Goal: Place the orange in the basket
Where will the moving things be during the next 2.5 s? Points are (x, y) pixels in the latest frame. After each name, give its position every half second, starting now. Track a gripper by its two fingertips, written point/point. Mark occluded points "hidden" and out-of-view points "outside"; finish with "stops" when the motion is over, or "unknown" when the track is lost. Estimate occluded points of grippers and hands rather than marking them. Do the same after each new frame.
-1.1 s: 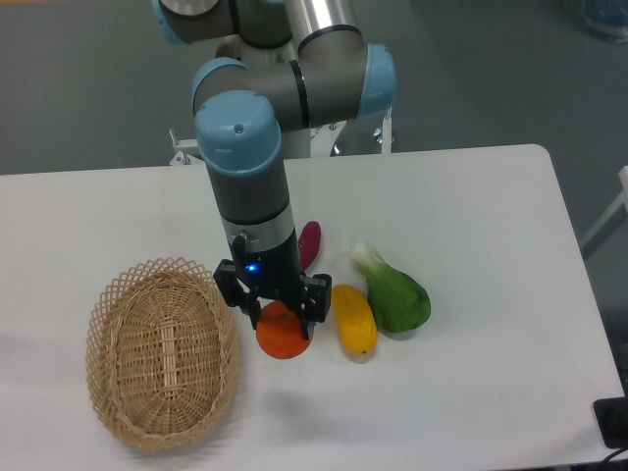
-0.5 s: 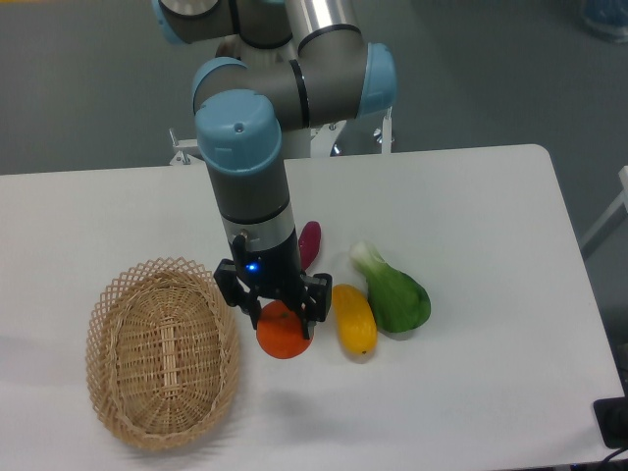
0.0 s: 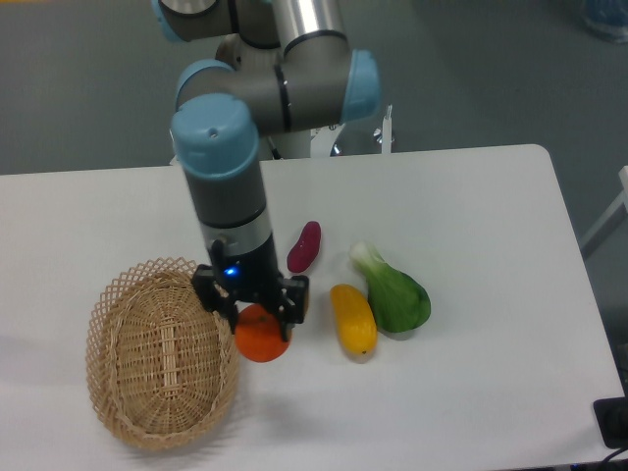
orange: (262, 334) (194, 359) (167, 373) (162, 373) stops
gripper: (288, 335)/(242, 328) (211, 363)/(167, 357) (189, 376)/(148, 370) (185, 376)/(145, 370) (183, 373)/(130, 363) (189, 370)/(134, 359)

